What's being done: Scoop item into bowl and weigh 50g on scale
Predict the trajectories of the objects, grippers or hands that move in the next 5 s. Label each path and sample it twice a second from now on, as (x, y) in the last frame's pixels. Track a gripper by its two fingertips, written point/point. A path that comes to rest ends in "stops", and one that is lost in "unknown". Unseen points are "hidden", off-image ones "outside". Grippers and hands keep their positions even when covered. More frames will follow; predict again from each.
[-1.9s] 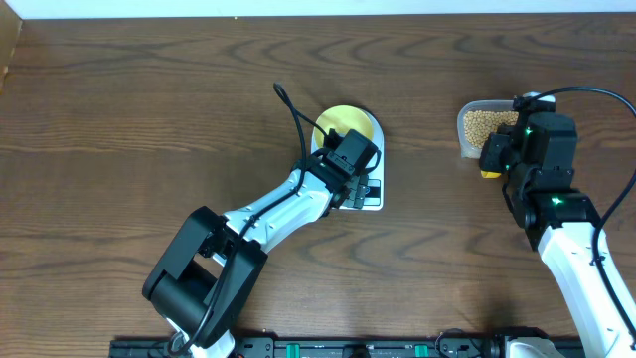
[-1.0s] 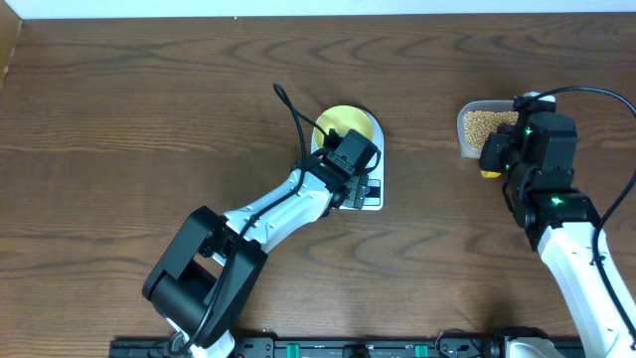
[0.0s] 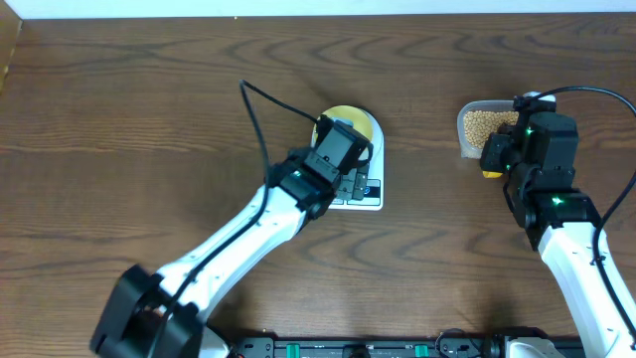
yellow plastic scoop: (493, 165) (494, 163) (495, 162) (497, 162) (501, 162) (505, 161) (506, 158) (508, 145) hidden hidden hidden
robot's left gripper: (309, 161)/(356, 171) (280, 139)/(328, 145) (280, 126)/(324, 141) (281, 125)/(324, 143) (303, 141)/(332, 179) (278, 126)/(311, 161) stops
robot's right gripper: (501, 129)/(501, 129) (502, 129)/(502, 129) (503, 125)/(503, 125) (504, 125)/(504, 125) (512, 125)/(512, 125) (512, 125)/(512, 125) (513, 123)/(513, 123) (516, 111)/(516, 111) (517, 109)/(517, 109) (520, 102)/(520, 102) (504, 102)/(504, 102)

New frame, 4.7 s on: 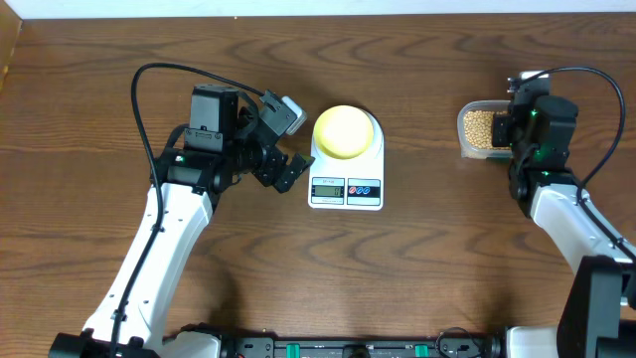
yellow plastic scoop: hidden hidden hidden (505, 130) (510, 131) (516, 131) (522, 130) (523, 125) (522, 119) (516, 112) (510, 104)
robot's right gripper: (514, 100)/(514, 100) (494, 109)/(494, 109) (490, 114)/(490, 114) (503, 115)/(503, 115) (519, 120)/(519, 120) (537, 123)/(537, 123) (549, 123)/(549, 123) (554, 116)/(554, 116) (554, 112)/(554, 112) (556, 107)/(556, 107) (550, 97)/(550, 97)

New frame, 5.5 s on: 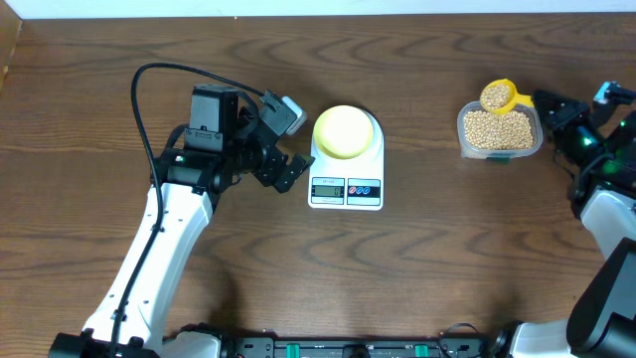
yellow plastic scoop: (503, 96) (486, 89) (466, 87) (443, 82) (428, 83) (413, 85) (399, 88) (382, 94) (375, 97) (368, 100) (365, 102)
robot's right gripper: (536, 92)/(536, 92) (519, 83)/(519, 83) (497, 80)/(497, 80) (472, 75)/(472, 75) (456, 76)/(456, 76) (440, 77)/(440, 77) (427, 80)/(427, 80) (407, 85)/(407, 85) (397, 89)/(397, 89) (393, 90)/(393, 90) (389, 92)/(389, 92)

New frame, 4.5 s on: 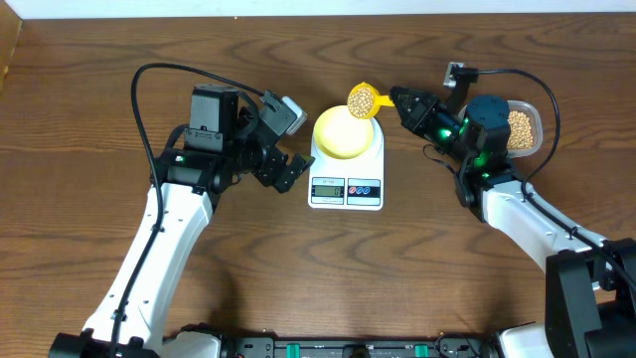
robot's right gripper: (393, 90)/(393, 90) (389, 92)/(389, 92) (389, 92)/(389, 92) (388, 92)/(388, 92) (388, 93)/(388, 93) (386, 94)/(386, 94) (380, 97)/(380, 97) stops

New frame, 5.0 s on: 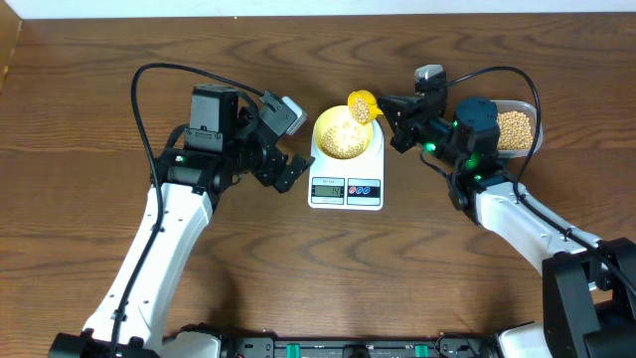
robot's right gripper: (379, 99)/(379, 99) (379, 99)/(379, 99) (379, 99)/(379, 99) (380, 99)/(380, 99) (379, 99)/(379, 99) (379, 99)/(379, 99) (378, 100)/(378, 100) (376, 102)/(376, 102) (372, 106)/(372, 106) (370, 108)/(370, 108) (370, 111)/(370, 111)

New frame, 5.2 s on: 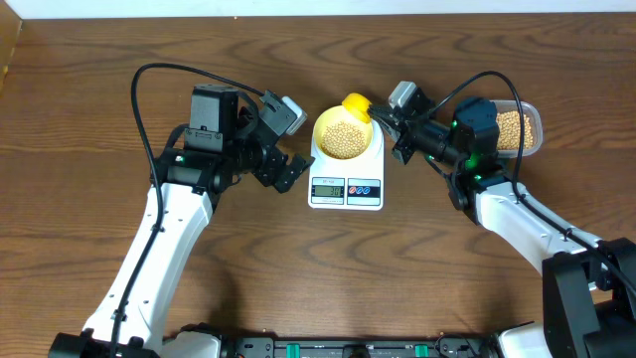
yellow plastic scoop: (359, 108) (349, 106) (380, 97) (410, 90) (438, 91) (493, 103) hidden hidden hidden (500, 124) (494, 127)
robot's right gripper: (369, 110)/(369, 110) (363, 111)/(363, 111) (402, 94)/(402, 94) (426, 86)/(426, 86) (455, 86)/(455, 86) (501, 95)/(501, 95) (521, 117)/(521, 117) (513, 114)/(513, 114) (505, 117)/(505, 117) (504, 116)/(504, 116) (495, 119)/(495, 119)

